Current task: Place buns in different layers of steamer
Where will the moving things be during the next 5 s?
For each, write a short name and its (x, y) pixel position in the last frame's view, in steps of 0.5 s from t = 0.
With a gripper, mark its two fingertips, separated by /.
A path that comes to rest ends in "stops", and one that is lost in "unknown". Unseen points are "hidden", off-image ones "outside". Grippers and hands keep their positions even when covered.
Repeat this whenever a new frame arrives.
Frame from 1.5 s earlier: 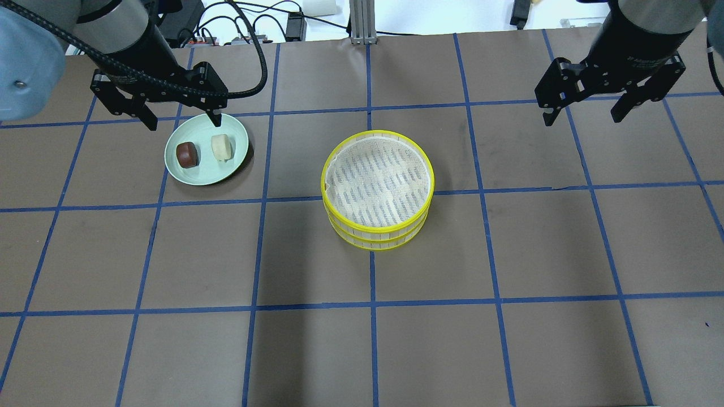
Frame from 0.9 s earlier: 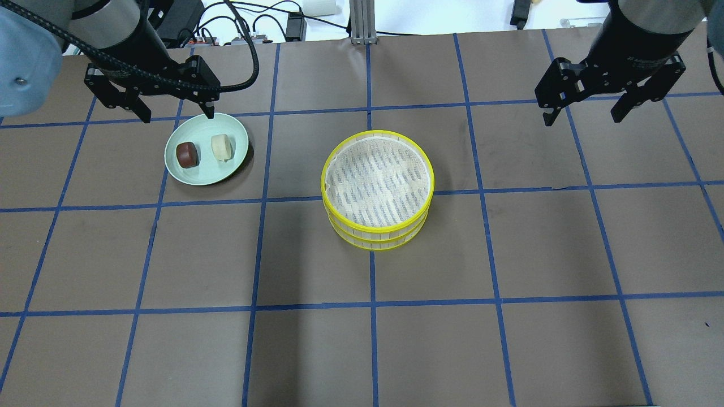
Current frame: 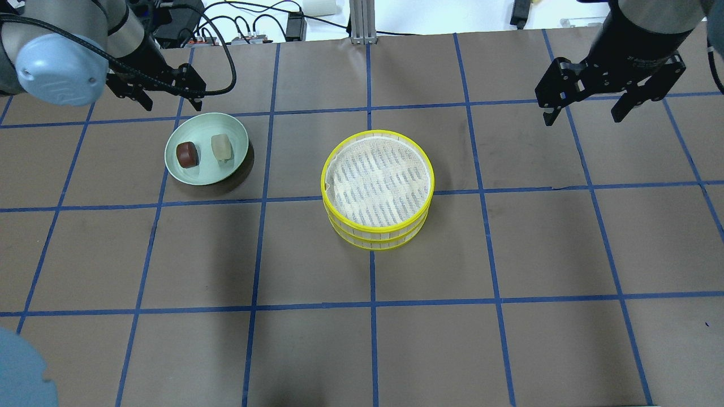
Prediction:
white bun: (222, 147) (222, 147) (222, 147) (221, 147) (216, 144) (210, 141) (204, 137) (199, 135) (198, 135) (194, 133) (189, 130)
robot's left gripper: (154, 108)/(200, 108) (191, 130)/(228, 130) (202, 139)/(236, 138) (212, 146)/(234, 144) (220, 146)/(226, 145) (216, 140)/(219, 140) (205, 132)/(209, 132) (200, 130)/(204, 130) (200, 130)/(203, 130) (199, 129)/(202, 129) (190, 125)/(193, 125)
robot's right gripper: (548, 121)/(611, 118) (548, 121)/(610, 118) (548, 121)/(610, 118) (548, 121)/(610, 118) (548, 122)/(611, 119) (544, 125)/(606, 123) (522, 137)/(579, 138) (460, 139)/(511, 140) (419, 146)/(464, 150) (413, 160)/(455, 164) (409, 172)/(444, 175)

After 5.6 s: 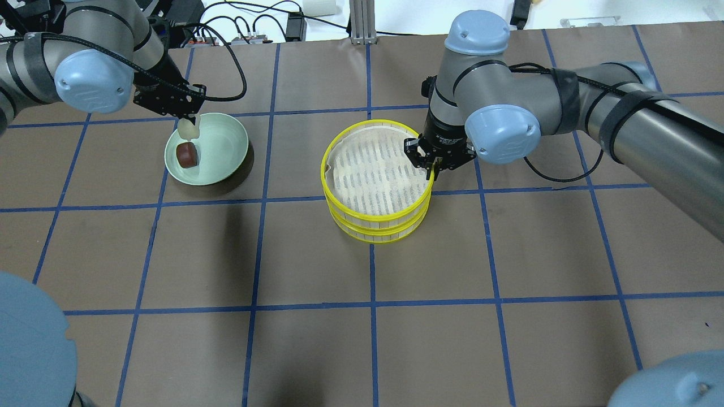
white bun: (188, 128) (212, 130) (272, 138) (350, 169) (370, 182) (380, 189) (385, 177) (375, 171) (354, 173) (347, 173) (347, 173)
yellow-rimmed steamer layer: (377, 174) (401, 170) (510, 156) (563, 159) (564, 159) (560, 158) (548, 157) (539, 156) (538, 156) (536, 154) (500, 144)
robot's left gripper: (190, 123)/(194, 123) (213, 125)/(216, 125) (275, 133)/(279, 132) (350, 163)/(354, 163) (368, 176)/(371, 175) (364, 186)/(381, 184) (352, 171)/(391, 167) (347, 166)/(388, 163) (353, 174)/(378, 172) (343, 166)/(380, 163) (276, 134)/(314, 129)
robot's right gripper: (428, 176)/(433, 176) (452, 169)/(457, 169) (572, 152)/(577, 152) (621, 153)/(626, 153) (622, 153)/(627, 152) (618, 152)/(623, 151) (603, 151)/(608, 150) (596, 150)/(600, 150) (595, 150)/(600, 150) (594, 149)/(599, 149) (565, 140)/(570, 140)

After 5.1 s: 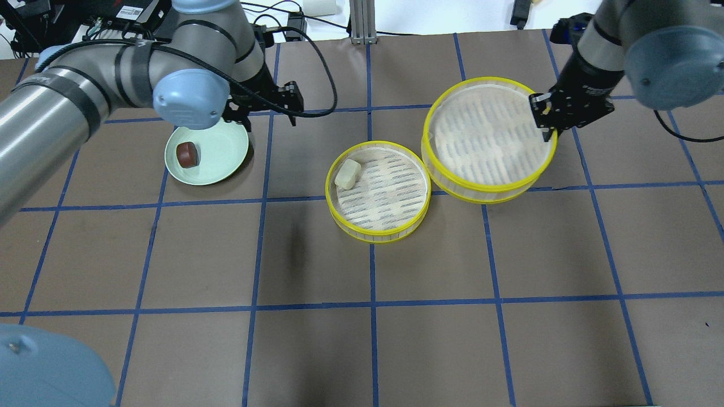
brown bun: (187, 155) (187, 155) (187, 155) (187, 155) (187, 155) (187, 155) (188, 155) (192, 149) (197, 140) (220, 133) (270, 134)
yellow-rimmed steamer layer: (489, 140) (413, 142) (381, 154) (380, 172) (379, 173) stops
robot's left gripper: (252, 129)/(292, 123) (191, 130)/(231, 125) (187, 146)/(224, 140) (182, 142)/(220, 138) (175, 145)/(213, 142) (171, 150)/(208, 148) (180, 155)/(206, 154) (189, 154)/(198, 154) (189, 143)/(194, 143) (214, 127)/(218, 127) (268, 128)/(272, 128)
robot's right gripper: (545, 138)/(549, 138) (462, 141)/(466, 141) (430, 155)/(435, 155) (433, 170)/(437, 170) (431, 169)/(436, 169) (430, 172)/(435, 172) (425, 171)/(429, 171) (431, 169)/(435, 169) (430, 172)/(435, 172) (426, 174)/(436, 174) (417, 164)/(456, 163)

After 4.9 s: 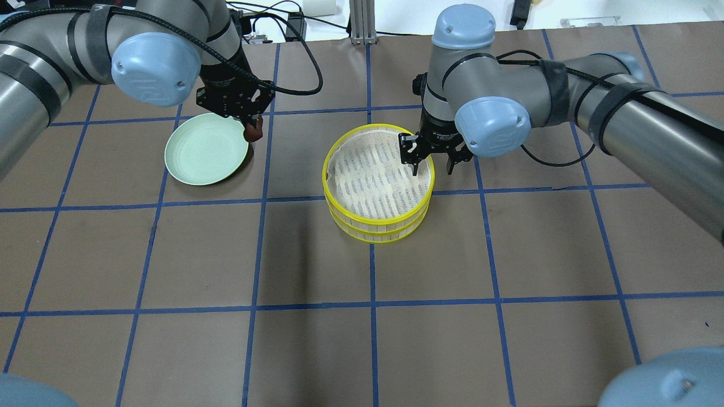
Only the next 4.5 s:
brown bun: (253, 129) (321, 148) (360, 163) (360, 172) (347, 183) stops
robot's left gripper: (250, 126)/(254, 126) (320, 142)/(324, 142) (360, 160)/(364, 160) (360, 171)/(377, 168) (350, 161)/(390, 153) (303, 138)/(352, 129) (189, 111)/(244, 105) (109, 102)/(166, 96) (97, 104)/(155, 98) (97, 104)/(154, 97)
robot's right gripper: (418, 171)/(446, 171) (460, 133)/(510, 133) (505, 111)/(560, 114) stops

